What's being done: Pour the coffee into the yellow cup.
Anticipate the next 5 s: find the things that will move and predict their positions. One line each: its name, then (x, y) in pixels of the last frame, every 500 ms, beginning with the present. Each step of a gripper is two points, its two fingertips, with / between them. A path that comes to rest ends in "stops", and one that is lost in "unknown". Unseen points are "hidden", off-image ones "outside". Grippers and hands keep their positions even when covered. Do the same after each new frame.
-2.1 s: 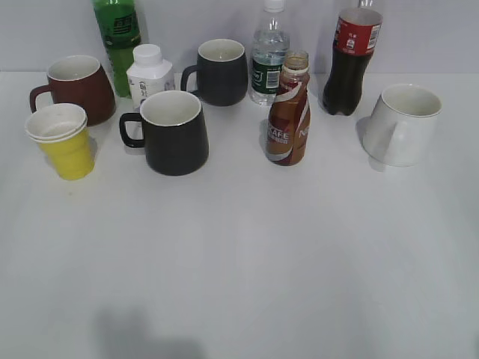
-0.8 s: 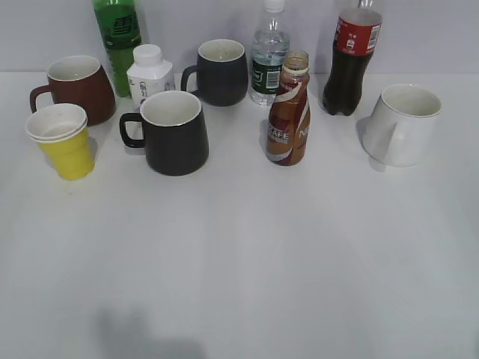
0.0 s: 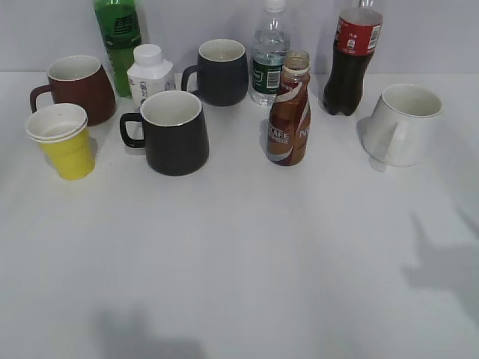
yellow paper cup: (64, 141) (64, 141) (64, 141) (64, 141) (64, 141) (64, 141) (64, 140) (64, 139) (66, 135) (61, 144) (84, 177)
robot's left gripper: outside outside outside/(6, 126) outside/(36, 175) (10, 143)/(59, 149) (26, 152)/(72, 158) (42, 144)/(86, 150) (60, 134)/(101, 140) (65, 127)/(94, 130) (60, 136)/(90, 141) (97, 174)/(122, 188)
robot's right gripper: outside outside (403, 88)/(445, 78) (375, 90)/(415, 80) (366, 91)/(405, 82) (366, 89)/(405, 80) (363, 93)/(402, 84) (363, 93)/(402, 84) (345, 96)/(381, 86) (289, 140)/(322, 128) (265, 140)/(296, 130)

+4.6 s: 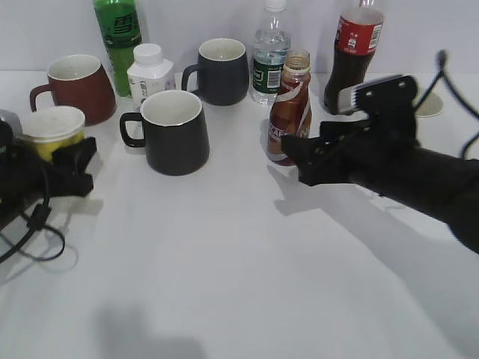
yellow paper cup: (60, 145) (87, 182) (116, 198) (146, 186) (176, 173) (195, 171) (212, 170) (228, 169) (231, 176) (232, 179) (233, 183)
brown Nescafe coffee bottle: (289, 113) (284, 110) (277, 104) (270, 91) (262, 79) (263, 83) (266, 89) (269, 96) stops
robot's left gripper: (63, 139)/(92, 144) (103, 177)/(127, 192) (132, 191)/(151, 211) (177, 181)/(196, 206) (198, 160)/(216, 183) (245, 159)/(262, 184) (246, 154)/(263, 178) (247, 156)/(264, 181) (250, 163)/(267, 189) (251, 166)/(267, 192) (253, 171)/(268, 198)
robot's right gripper: (285, 143)/(317, 132) (262, 138)/(295, 127) (255, 120)/(284, 112) (236, 122)/(259, 104) (236, 104)/(252, 68) (247, 116)/(254, 76) (254, 119)/(255, 79) (256, 117)/(254, 77) (258, 114)/(253, 75) (261, 109)/(254, 70) (262, 108)/(254, 70)

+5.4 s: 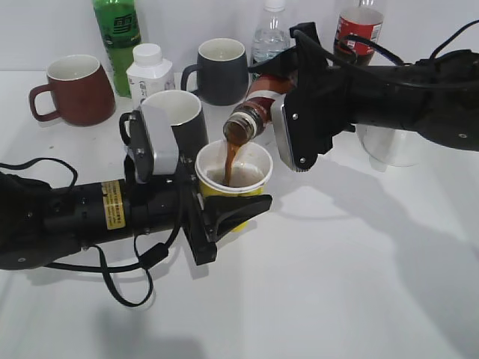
yellow paper cup: (234, 185) (234, 186) (234, 186) (234, 186) (234, 186) (225, 186) (168, 141) (109, 97) (77, 102) (51, 111) (67, 140)
brown Nescafe coffee bottle: (268, 96) (268, 96) (268, 95) (267, 92) (267, 89) (264, 84) (274, 59) (285, 38) (284, 55) (283, 70) (282, 71)
robot's left gripper: (253, 172)/(268, 199) (253, 173)/(268, 201) (253, 174)/(268, 202) (253, 174)/(268, 201) (253, 174)/(268, 201) (247, 173)/(262, 200) (195, 141)/(213, 165) (132, 78)/(156, 98) (68, 78)/(96, 88) (58, 103)/(86, 109) (72, 131)/(99, 137)
robot's right gripper: (263, 107)/(255, 69) (263, 106)/(254, 69) (263, 102)/(253, 65) (262, 98)/(252, 62) (260, 99)/(253, 60) (253, 104)/(256, 63) (240, 86)/(259, 52) (253, 57)/(282, 40) (255, 74)/(284, 58) (254, 91)/(281, 76) (254, 91)/(281, 75)

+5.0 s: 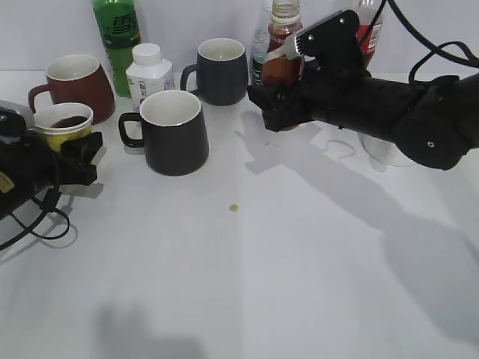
brown Nescafe coffee bottle: (283, 70) (277, 79) (277, 95) (276, 104) (275, 107) stops
robot's left gripper: (73, 132)/(99, 138) (68, 133)/(103, 141) (48, 149)/(86, 156) (28, 160)/(67, 163) outside/(30, 162) outside outside outside outside outside outside
robot's right gripper: (254, 91)/(281, 75) (246, 102)/(273, 86) (249, 114)/(275, 104) (246, 122)/(278, 107) (271, 142)/(305, 127) (307, 145)/(344, 131) (387, 68)/(439, 44) outside outside outside outside

